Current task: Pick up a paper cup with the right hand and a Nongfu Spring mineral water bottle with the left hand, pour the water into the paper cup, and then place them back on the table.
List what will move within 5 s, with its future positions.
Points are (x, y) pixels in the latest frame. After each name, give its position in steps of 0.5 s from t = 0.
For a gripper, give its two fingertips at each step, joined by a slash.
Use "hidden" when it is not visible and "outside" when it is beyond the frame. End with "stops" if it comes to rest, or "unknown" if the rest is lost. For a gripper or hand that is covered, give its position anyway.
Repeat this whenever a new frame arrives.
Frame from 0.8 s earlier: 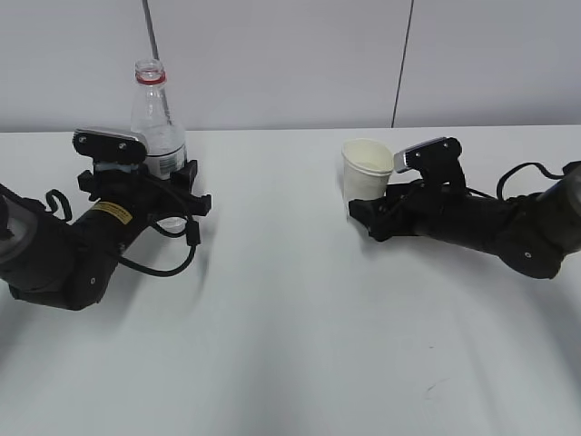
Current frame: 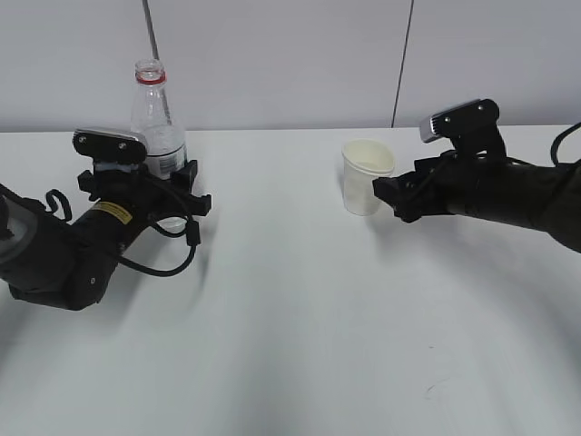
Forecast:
robot's left gripper: (163, 162)/(192, 167) (157, 158)/(193, 165) (138, 143)/(176, 149) (123, 95)/(165, 100) (94, 54)/(140, 58) (107, 45)/(150, 47) (69, 57)/(112, 58) (24, 124)/(70, 128) (5, 166)/(55, 167) outside/(18, 165) outside
robot's right gripper: (383, 185)/(417, 170) (391, 153)/(428, 136) (396, 140)/(435, 122) (411, 110)/(453, 92) (437, 56)/(484, 41) (464, 52)/(516, 39) (463, 43)/(518, 34) (474, 98)/(535, 95) (454, 107)/(514, 110) (513, 198)/(579, 196) outside

